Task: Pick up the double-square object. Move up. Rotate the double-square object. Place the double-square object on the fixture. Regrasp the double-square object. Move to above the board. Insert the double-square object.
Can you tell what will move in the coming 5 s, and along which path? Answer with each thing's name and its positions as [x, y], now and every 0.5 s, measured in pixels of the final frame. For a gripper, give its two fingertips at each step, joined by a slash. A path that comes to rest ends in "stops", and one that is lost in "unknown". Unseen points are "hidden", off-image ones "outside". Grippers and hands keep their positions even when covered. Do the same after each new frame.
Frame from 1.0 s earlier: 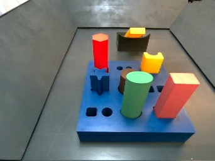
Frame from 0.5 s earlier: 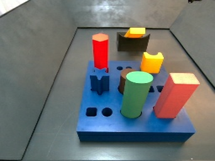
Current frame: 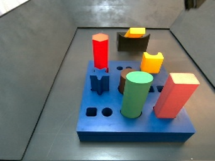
yellow two-pronged double-square block: [134, 35] [134, 35] [134, 33] [134, 31] [138, 10] hidden hidden hidden hidden hidden hidden
gripper: outside [149, 12]/[126, 12] [147, 27]/[125, 27] [141, 29]/[131, 29] [145, 9]/[135, 10] outside outside outside outside outside outside

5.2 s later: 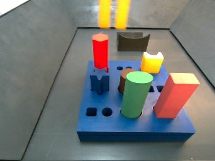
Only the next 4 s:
yellow two-pronged double-square block: hidden [142, 15] [152, 28] [149, 34] [150, 39] [160, 51] [164, 57] [167, 61] [170, 63]
gripper: outside outside [164, 16]/[146, 18] [159, 19]/[140, 19] [160, 26]/[140, 26] [167, 42]/[149, 42] [178, 49]/[159, 50] [179, 49]/[161, 50] [177, 58]/[159, 57]

